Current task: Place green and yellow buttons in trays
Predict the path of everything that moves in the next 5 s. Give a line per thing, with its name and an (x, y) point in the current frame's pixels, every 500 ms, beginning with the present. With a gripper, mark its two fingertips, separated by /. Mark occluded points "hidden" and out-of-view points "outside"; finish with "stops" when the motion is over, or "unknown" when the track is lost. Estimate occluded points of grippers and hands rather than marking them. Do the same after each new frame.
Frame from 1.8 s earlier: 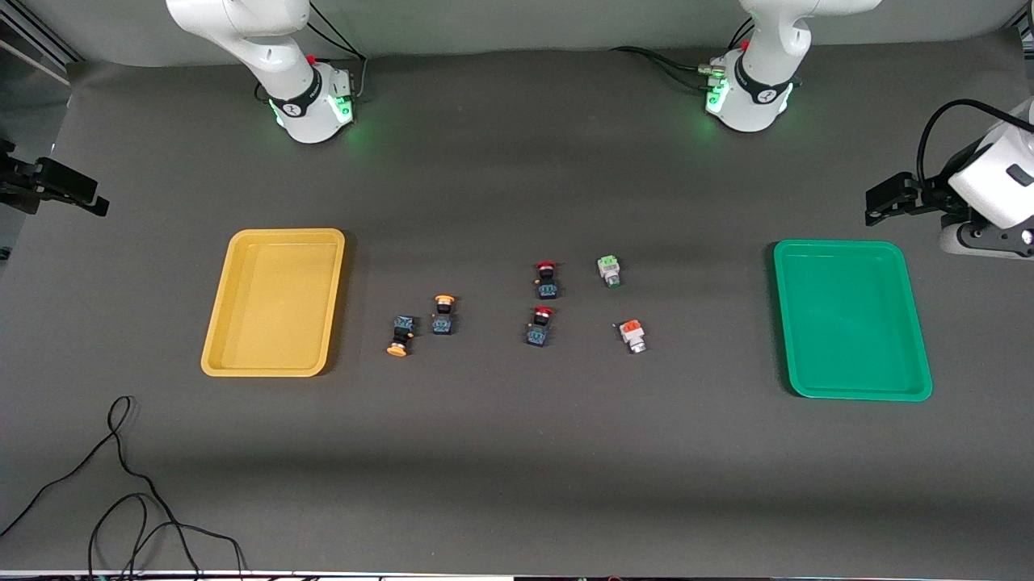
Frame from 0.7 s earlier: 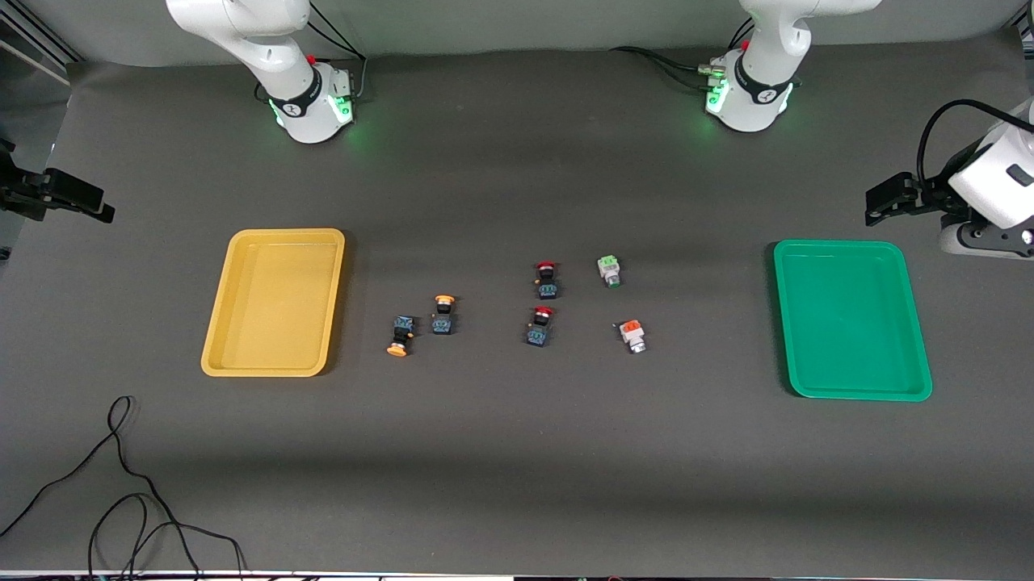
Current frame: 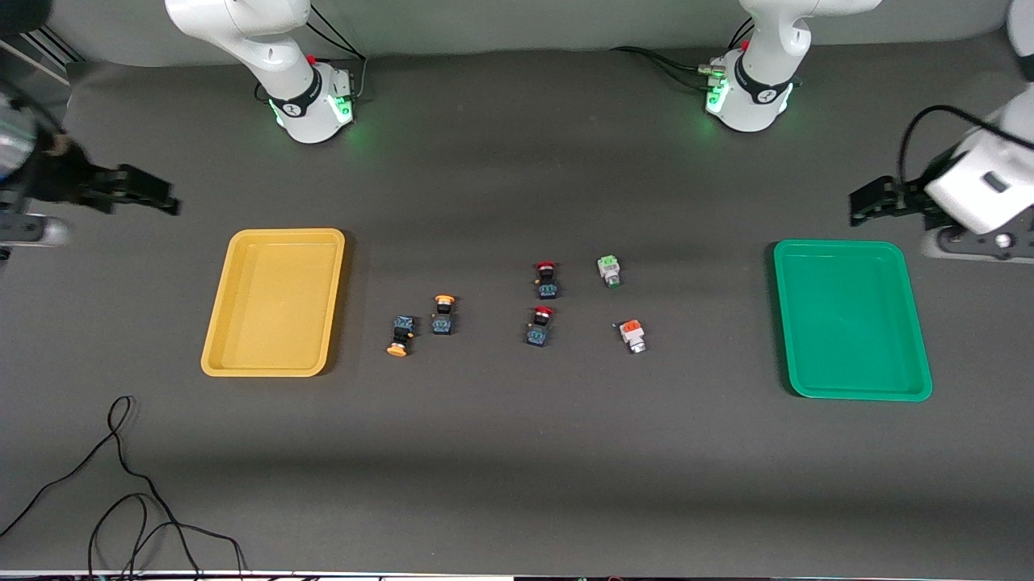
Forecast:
yellow-capped black button: (401, 336) (401, 336) (401, 336) (401, 336) (400, 336) (391, 336) (357, 328) (322, 320) (294, 314) (296, 317) hidden
white button with green block: (609, 270) (609, 270) (609, 270) hidden hidden hidden hidden hidden (828, 317) (815, 321) (814, 321)
robot's left gripper: (853, 220)/(922, 224) (699, 231)/(758, 226) (611, 214)/(664, 206) (595, 251)/(639, 243) (588, 274)/(628, 266) (600, 278)/(617, 274) (660, 284)/(681, 279) (827, 283)/(851, 281) (815, 317)/(836, 317) (805, 324)/(831, 325) (854, 313)/(907, 315)
robot's right gripper: (118, 208)/(178, 209) (245, 248)/(297, 252) (334, 283)/(378, 292) (367, 318)/(405, 327) (379, 323)/(415, 332) (390, 330)/(407, 335) (339, 317)/(358, 321) (285, 304)/(304, 306) (284, 309)/(303, 307) (278, 310)/(306, 307) (268, 304)/(312, 304)

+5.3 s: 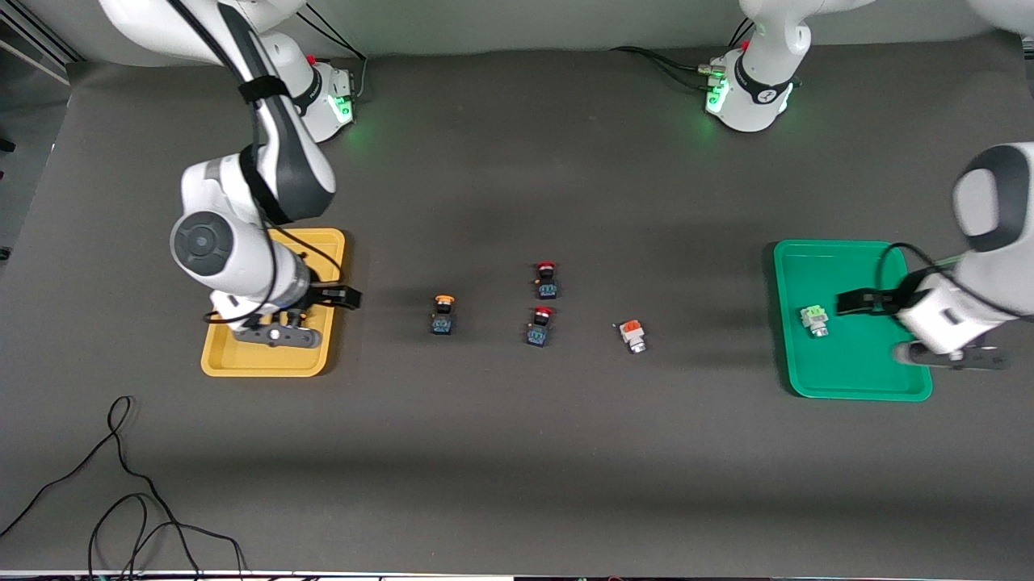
yellow-capped black button: (443, 315) (443, 315) (443, 315) (443, 315) (432, 313) (376, 307) (265, 303) (263, 308) (261, 313) stops
white button with orange block: (632, 336) (632, 336) (632, 336) hidden hidden hidden (762, 310) (809, 313) (857, 315) (880, 317) (877, 316)
robot's left gripper: (839, 311)/(894, 314) (682, 323)/(732, 321) (637, 322)/(683, 305) (612, 340)/(650, 325) (625, 340)/(642, 333) (644, 344)/(662, 337) (780, 312)/(803, 308) (932, 304)/(956, 306) (880, 315)/(901, 318) (873, 316)/(909, 320) (932, 299)/(990, 303)
robot's right gripper: (305, 300)/(351, 305) (390, 308)/(434, 312) (414, 320)/(456, 324) (424, 321)/(462, 326) (428, 318)/(446, 321) (372, 315)/(392, 316) (271, 314)/(291, 312) (238, 319)/(257, 317) (244, 322)/(263, 320) (239, 323)/(271, 320) (228, 317)/(266, 312)

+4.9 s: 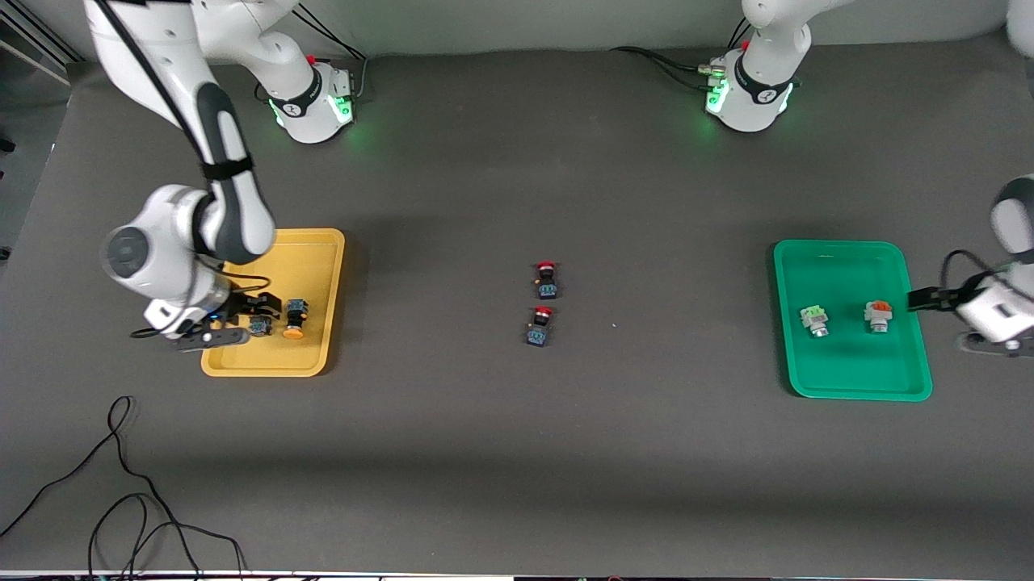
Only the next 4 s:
robot's left gripper: (912, 307)/(966, 311) (956, 266)/(1022, 272) (900, 233)/(968, 237) (857, 218)/(926, 221) (858, 217)/(926, 220) (862, 213)/(931, 217) stops
robot's right gripper: (237, 320)/(275, 316) (162, 300)/(204, 294) (60, 249)/(115, 244) (14, 224)/(84, 224) (13, 225)/(84, 227) (15, 223)/(85, 225) (19, 218)/(89, 222) (24, 202)/(92, 205) (59, 208)/(125, 208)

